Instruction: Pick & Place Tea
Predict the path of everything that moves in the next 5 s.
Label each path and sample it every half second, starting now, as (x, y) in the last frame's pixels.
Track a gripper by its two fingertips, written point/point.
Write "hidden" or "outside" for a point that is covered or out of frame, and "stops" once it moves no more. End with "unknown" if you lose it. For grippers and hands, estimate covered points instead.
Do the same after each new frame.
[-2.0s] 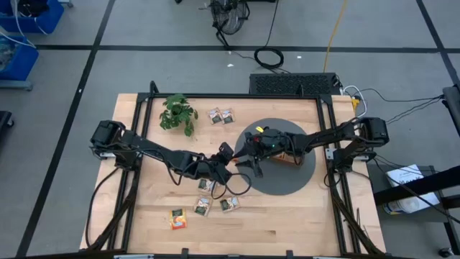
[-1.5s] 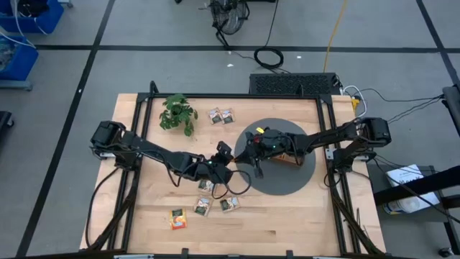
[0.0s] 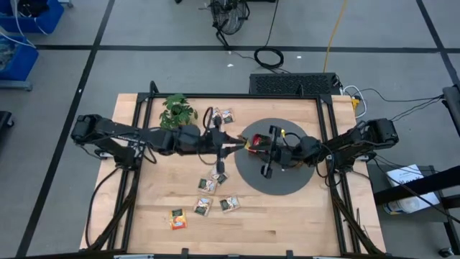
yellow tea packet: (247, 144) (255, 147) (255, 152) (253, 150) (250, 149) (247, 148) (243, 148) stops
robot's left gripper: (245, 142)/(246, 146) (244, 132)/(246, 146) (247, 132)/(247, 147) (247, 134)/(247, 148) (247, 138)/(247, 144) (245, 143)/(245, 143) (236, 142)/(236, 142) (237, 147)/(237, 147) stops
robot's right gripper: (250, 148)/(250, 148) (257, 151)/(257, 151) (258, 157)/(258, 157) (253, 153)/(253, 153) (253, 153)/(253, 153) (250, 148)/(251, 145) (250, 140)/(252, 134) (244, 151)/(243, 139) (243, 154)/(241, 142) (241, 158)/(239, 149) (241, 155)/(239, 148)

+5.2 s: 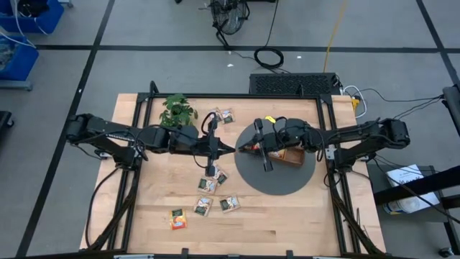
yellow tea packet: (242, 150) (242, 148) (252, 140) (269, 138) (277, 145) (275, 147) stops
robot's left gripper: (236, 150)/(236, 150) (237, 148)/(237, 154) (220, 131)/(220, 151) (212, 131)/(211, 150) stops
robot's right gripper: (240, 150)/(240, 148) (239, 148)/(239, 148) (251, 137)/(251, 137) (269, 134)/(269, 134) (275, 139)/(275, 139) (277, 145)/(277, 145) (277, 146)/(277, 146) (275, 146)/(278, 141) (270, 148)/(270, 148) (281, 153)/(281, 153) (281, 156)/(281, 156)

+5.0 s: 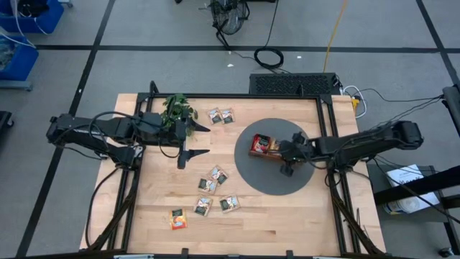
robot's left gripper: (212, 130)/(211, 150) (212, 130)/(211, 150) (212, 130)/(211, 150) (213, 127)/(213, 146) (209, 163)/(206, 179) (188, 213)/(198, 222) (170, 219)/(186, 219) (170, 225)/(185, 223) (174, 223)/(180, 222) (182, 210)/(183, 210) (198, 162)/(198, 162)
robot's right gripper: (281, 156)/(281, 156) (278, 152)/(278, 152) (268, 146)/(268, 146) (277, 144)/(277, 144) (277, 144)/(277, 144) (277, 143)/(277, 143) (277, 143)/(277, 143) (278, 140)/(278, 140) (277, 141)/(277, 141) (277, 141)/(277, 141) (276, 146)/(276, 146)

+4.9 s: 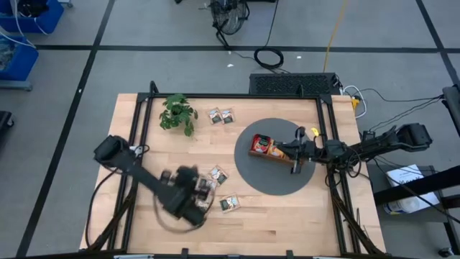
yellow tea packet: hidden hidden hidden (240, 129) (241, 130) (243, 130) (242, 130) (258, 134) (269, 139) (275, 145) (276, 147)
robot's left gripper: (190, 174)/(190, 175) (230, 126)/(231, 127) (241, 128)/(241, 128) (238, 126)/(239, 126) (243, 126)/(244, 127) (245, 126)/(245, 126) (242, 122)/(247, 130) (229, 125)/(240, 143) (201, 125)/(216, 141) stops
robot's right gripper: (277, 145)/(277, 145) (268, 139)/(268, 139) (255, 140)/(257, 130) (249, 134)/(250, 127) (249, 132)/(249, 126) (249, 130)/(249, 129) (249, 131)/(249, 131) (258, 129)/(258, 129) (278, 141)/(278, 141) (280, 154)/(280, 154) (277, 152)/(277, 152)

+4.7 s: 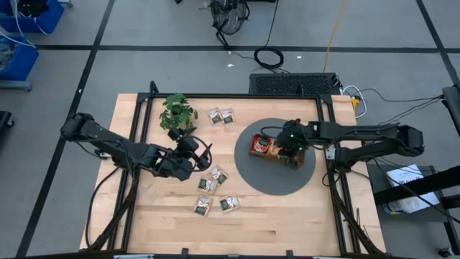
robot's left gripper: (199, 127)/(213, 143) (199, 127)/(213, 143) (199, 127)/(213, 143) (200, 128)/(214, 144) (200, 128)/(214, 144) (200, 128)/(214, 144) (200, 128)/(214, 144) (200, 128)/(214, 144) (202, 131)/(216, 147) (214, 158)/(217, 178) (199, 185)/(206, 202)
robot's right gripper: (277, 154)/(277, 154) (277, 150)/(277, 149) (279, 146)/(279, 144) (279, 149)/(280, 142) (277, 143)/(277, 140) (277, 148)/(277, 148) (278, 148)/(278, 148) (277, 140)/(277, 140) (281, 140)/(281, 140) (283, 139)/(283, 139) (288, 136)/(288, 136)

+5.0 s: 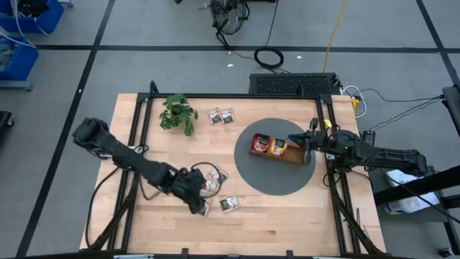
grey tea packet: (203, 206) hidden hidden hidden hidden hidden hidden hidden (205, 175) stops
robot's left gripper: (199, 185)/(206, 202) (193, 200)/(206, 210) (198, 199)/(211, 210) (201, 198)/(209, 207) (204, 193)/(207, 198) (208, 202)/(208, 203) (206, 213)/(206, 214) (200, 193)/(200, 193) (194, 188)/(197, 193) (188, 180)/(198, 191) (191, 183)/(199, 192)

